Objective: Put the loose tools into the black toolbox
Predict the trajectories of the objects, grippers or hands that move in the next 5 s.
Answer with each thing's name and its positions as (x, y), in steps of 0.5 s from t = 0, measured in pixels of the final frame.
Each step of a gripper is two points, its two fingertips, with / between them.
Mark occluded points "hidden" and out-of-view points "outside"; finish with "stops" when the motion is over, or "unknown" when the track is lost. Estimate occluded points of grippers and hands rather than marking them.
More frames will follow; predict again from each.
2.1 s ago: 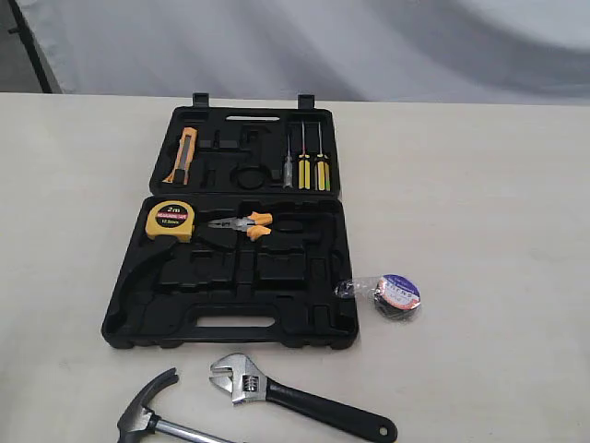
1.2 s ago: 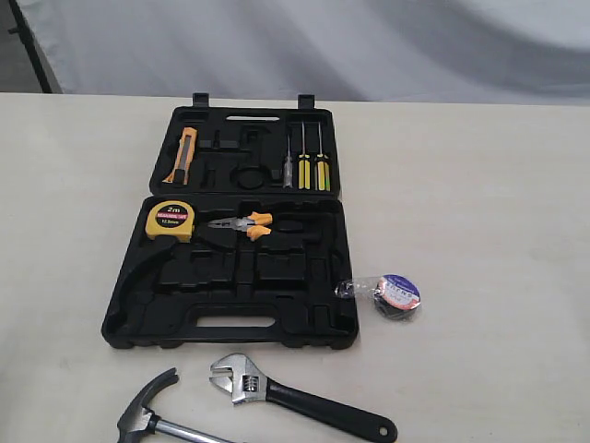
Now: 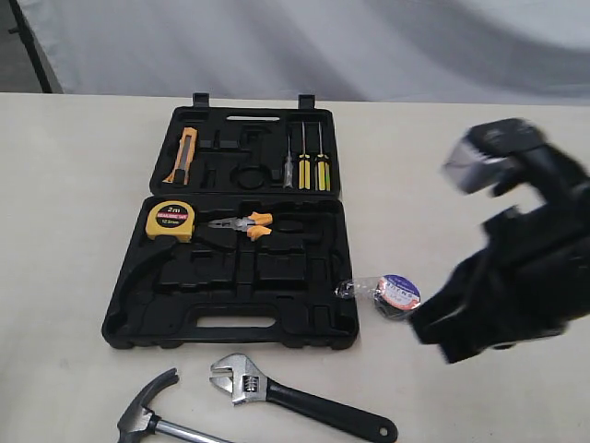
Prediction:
claw hammer: (212, 432) (212, 432) (212, 432) (226, 387) (230, 282) (231, 285) (229, 286) (229, 288) stops
robot's right gripper: (429, 323)/(429, 323) outside/(188, 409) outside/(189, 418) (153, 403)/(159, 382) (180, 287)/(181, 272) (177, 294)/(178, 280) (166, 290)/(173, 251) (182, 279)/(182, 278) (192, 288)/(193, 287) (244, 262)/(244, 262) (246, 405)/(267, 366)

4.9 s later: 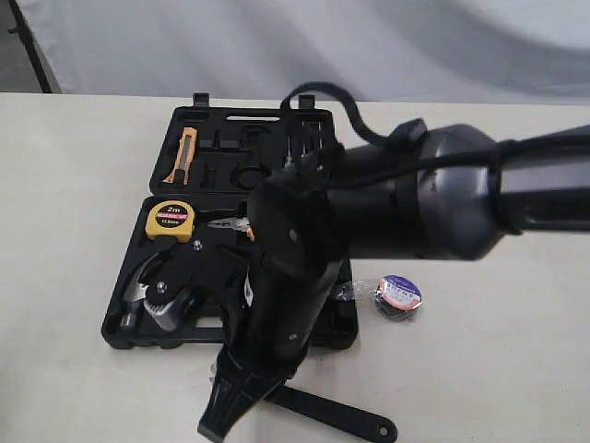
adjustable wrench with black handle: (301, 400) (301, 400) (285, 403) (262, 344) (251, 246) (253, 255) (249, 260) (252, 262) (254, 262) (253, 261) (249, 260)
robot's right gripper: (244, 389)/(259, 365) (262, 411)/(282, 366) (257, 435)/(266, 407) (235, 312)/(247, 288) (226, 253)/(234, 234) (231, 263)/(238, 246) (220, 271)/(229, 254) (231, 273)/(239, 256) (221, 271)/(237, 240) (187, 253)/(188, 253) (178, 233)/(178, 233)

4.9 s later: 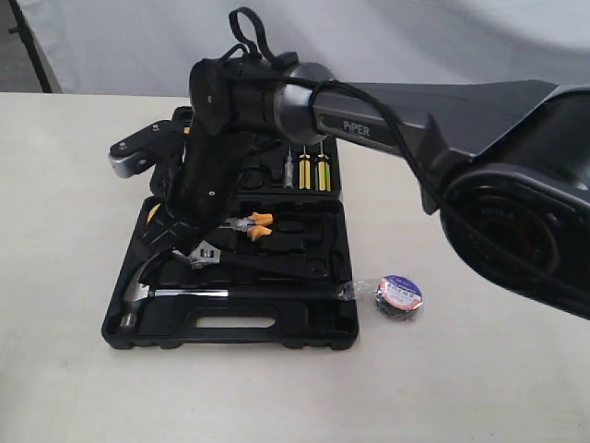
robot's right gripper: (182, 250)/(183, 249) (189, 255)/(189, 255) (200, 259)/(200, 258) (225, 257)/(225, 257) (186, 248)/(186, 248) (180, 252)/(180, 252) (186, 233)/(186, 232) (197, 257)/(198, 256) (238, 253)/(238, 253) (245, 263)/(245, 263) (363, 231)/(363, 230)

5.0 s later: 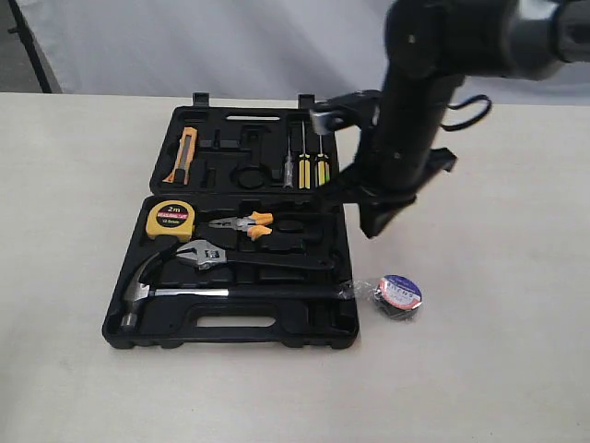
wrapped electrical tape roll: (395, 296) (395, 296) (387, 273) (335, 173) (251, 168) (249, 169) (248, 170) stops
robot's right gripper: (363, 231)/(363, 230) (377, 290)/(426, 273) (378, 310)/(419, 296) (312, 176)/(354, 166) (235, 179)/(271, 176) (231, 181)/(268, 179) (221, 161)/(269, 160) (239, 160)/(239, 160) (232, 159)/(232, 159) (244, 155)/(244, 155) (342, 166)/(342, 166)

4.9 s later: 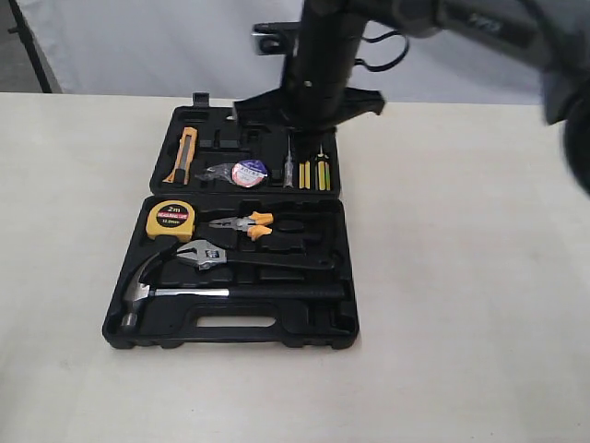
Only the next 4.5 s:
robot's right gripper: (299, 157)/(299, 157) (588, 205)/(588, 205) outside outside outside outside outside outside outside outside

